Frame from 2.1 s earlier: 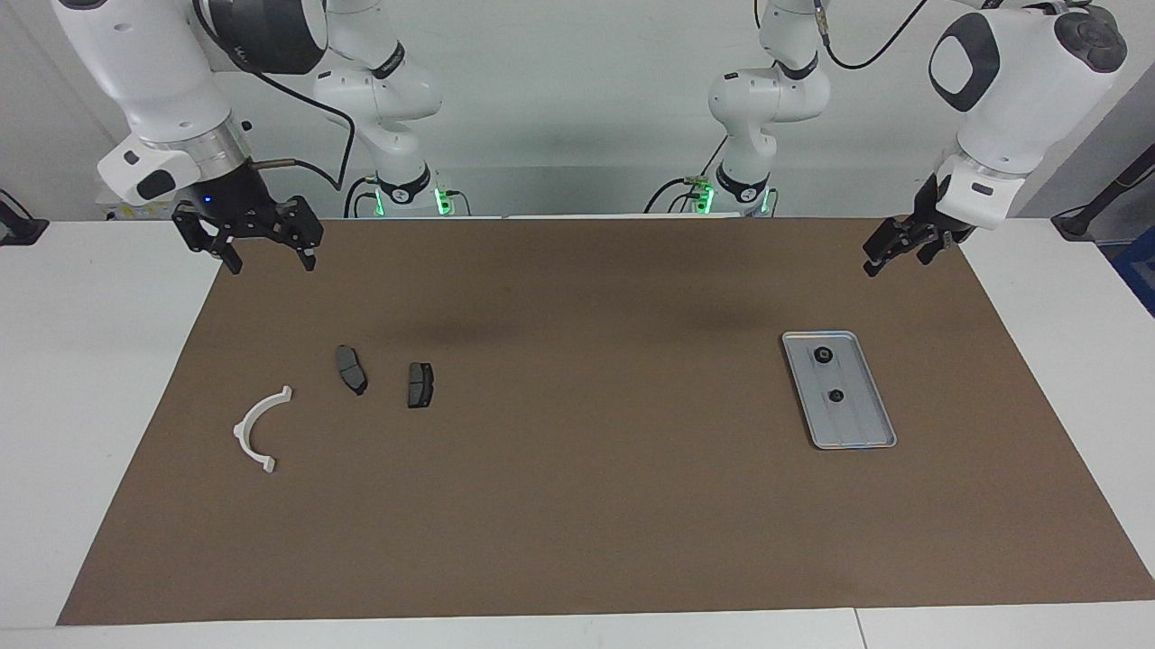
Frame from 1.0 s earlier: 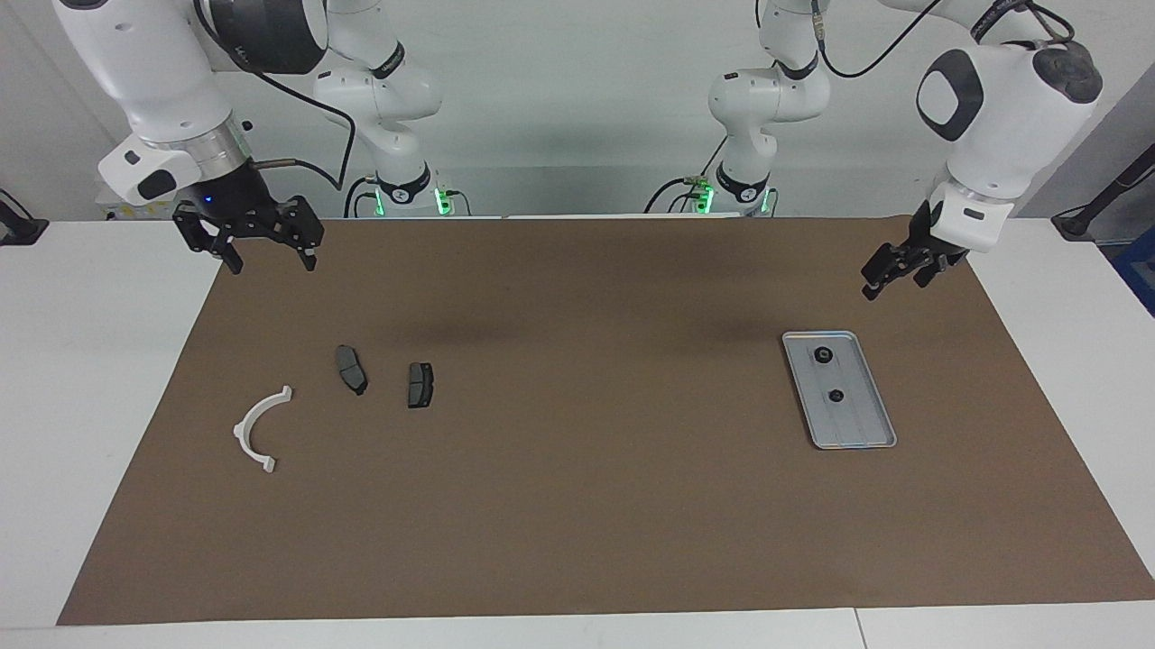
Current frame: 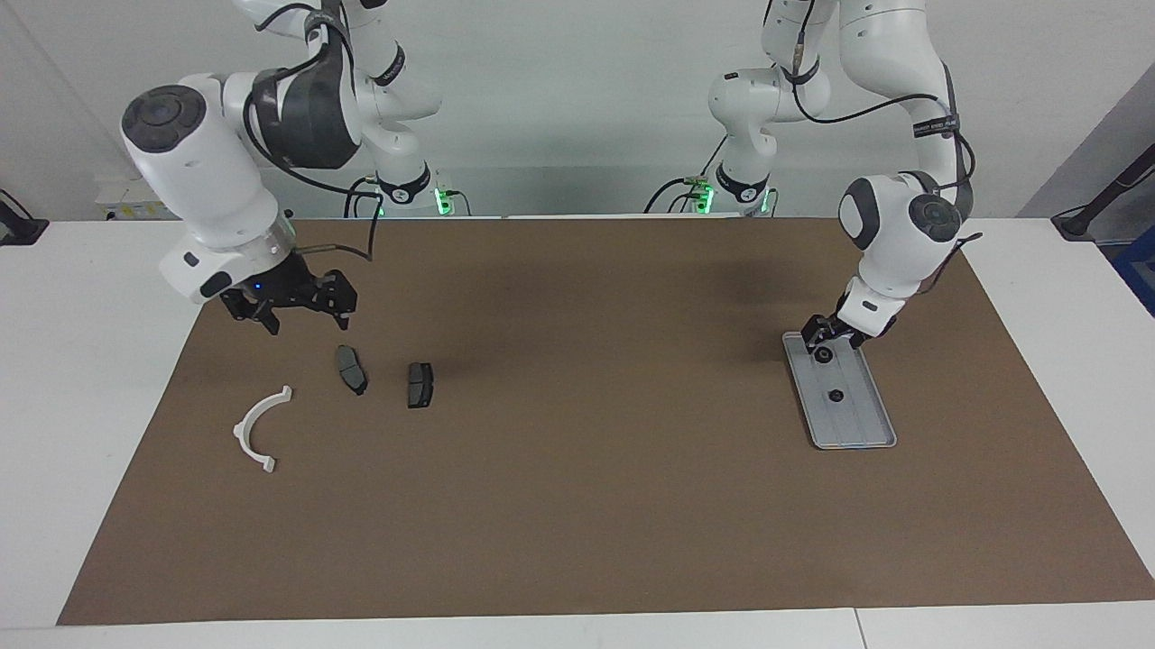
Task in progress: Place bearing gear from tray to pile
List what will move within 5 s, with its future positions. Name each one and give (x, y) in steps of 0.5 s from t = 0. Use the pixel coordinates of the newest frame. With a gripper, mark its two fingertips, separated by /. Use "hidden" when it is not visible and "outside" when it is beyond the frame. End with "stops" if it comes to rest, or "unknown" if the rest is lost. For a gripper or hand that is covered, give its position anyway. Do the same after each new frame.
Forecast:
larger black bearing gear: (823, 355) (823, 355) (823, 355) (823, 355) (817, 357) (748, 366) (649, 382) (623, 390) (628, 389) stops
robot's left gripper: (813, 351)/(854, 345) (810, 360)/(846, 356) (810, 361)/(845, 356) (810, 360)/(837, 357) (815, 360)/(830, 358) (755, 378)/(770, 372) (627, 393)/(641, 385) (623, 398)/(637, 390) (626, 397)/(641, 388) (670, 401)/(708, 377) (810, 385)/(852, 369)
robot's right gripper: (278, 329)/(342, 325) (333, 383)/(392, 379) (348, 400)/(406, 395) (374, 401)/(431, 399) (398, 398)/(454, 402) (402, 399)/(458, 402) (429, 393)/(484, 400) (440, 394)/(494, 402) (447, 394)/(501, 403) (468, 389)/(520, 399) (547, 368)/(597, 382)

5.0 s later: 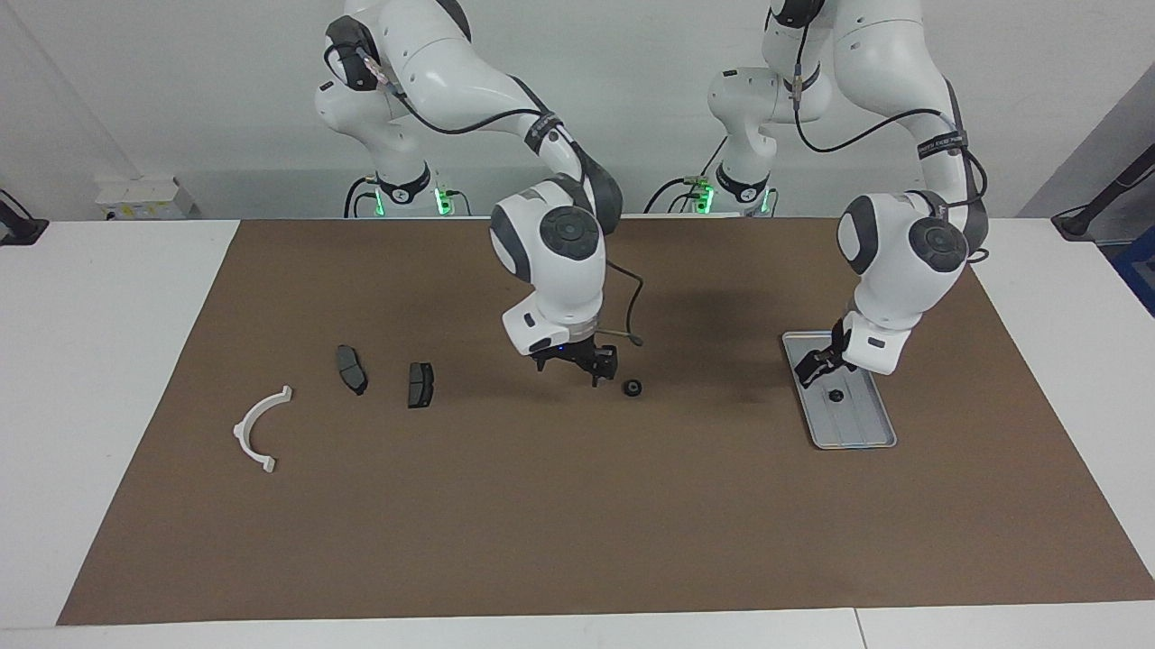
larger black bearing gear: (632, 388) (632, 388) (632, 388) (632, 388) (632, 388) (628, 389) (554, 419) (440, 457) (390, 471) (381, 478) (379, 482)
smaller black bearing gear: (836, 395) (836, 395) (836, 395) (836, 395) (836, 395) (836, 395) (836, 395) (832, 394) (777, 392) (654, 390) (630, 398)
robot's left gripper: (805, 385)/(847, 368) (834, 394)/(864, 385) (825, 398)/(852, 391) (824, 400)/(850, 392) (827, 401)/(849, 394) (827, 402)/(850, 395) (828, 403)/(848, 397) (831, 401)/(842, 398) (775, 400)/(784, 395) (644, 390)/(654, 384) (636, 409)/(645, 402)
robot's right gripper: (541, 369)/(591, 383) (588, 369)/(634, 386) (600, 374)/(645, 392) (605, 382)/(649, 400) (615, 385)/(648, 399) (624, 391)/(641, 397) (551, 424)/(569, 429) (422, 465)/(443, 466) (371, 477)/(392, 477) (370, 480)/(390, 480) (368, 486)/(388, 486)

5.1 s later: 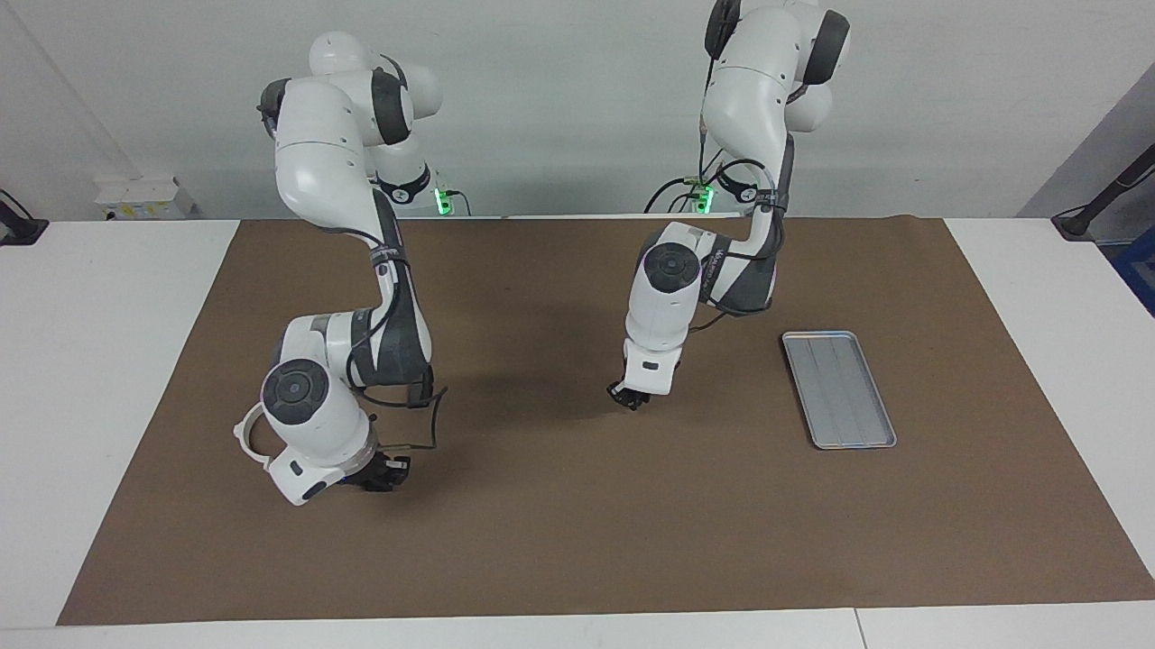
smaller black bearing gear: (630, 400) (630, 400) (630, 400) (630, 400) (630, 400) (630, 400) (630, 400) (630, 400) (630, 400) (587, 419) (459, 458)
robot's left gripper: (634, 409)/(643, 403) (628, 410)/(638, 404) (628, 410)/(637, 404) (628, 416)/(661, 393) (768, 369)/(809, 343) (861, 288)/(909, 272) (858, 275)/(906, 261) (863, 279)/(912, 267) (863, 279)/(913, 267) (876, 273)/(927, 262) (878, 270)/(930, 261)
robot's right gripper: (368, 486)/(388, 487) (352, 486)/(402, 487) (366, 477)/(421, 477) (433, 448)/(486, 456) (533, 408)/(580, 427) (590, 387)/(636, 405) (604, 389)/(650, 405) (607, 394)/(644, 408) (621, 401)/(634, 406) (599, 416)/(611, 421) (439, 464)/(453, 466)

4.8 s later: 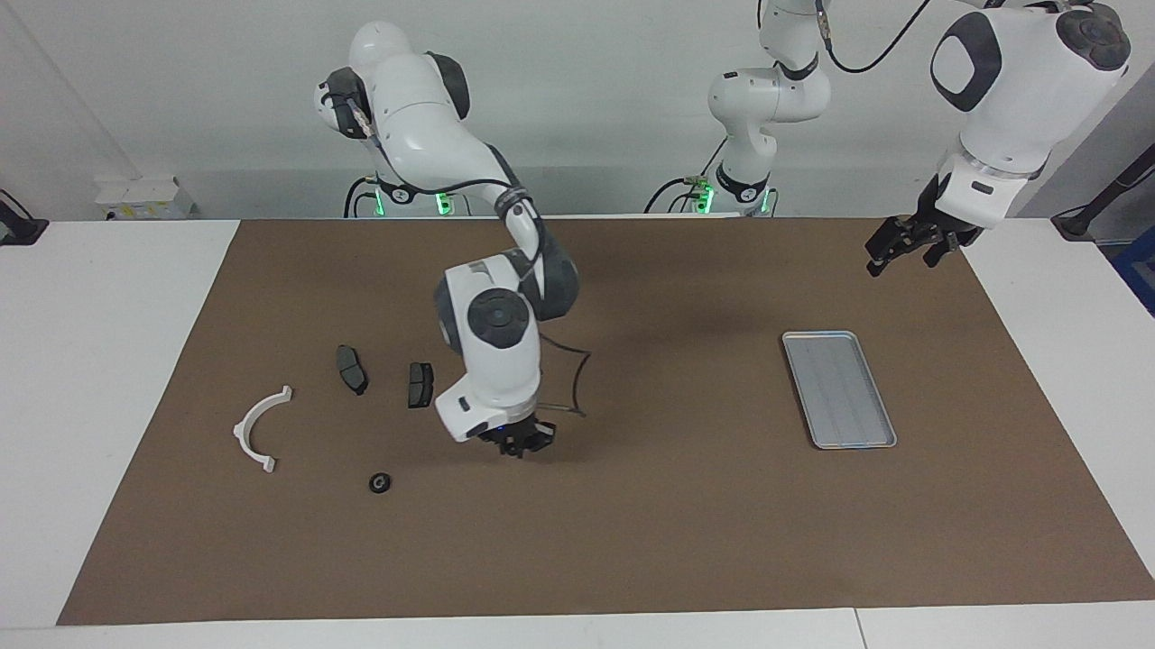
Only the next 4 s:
smaller black bearing gear: (516, 449) (361, 474) (335, 474) stops
robot's right gripper: (500, 452)/(514, 455) (354, 478)/(369, 478) (321, 478)/(335, 478) (326, 479)/(340, 479) (317, 478)/(352, 479) (257, 404)/(321, 405) (228, 286)/(299, 285) (248, 234)/(314, 231) (245, 231)/(311, 230)

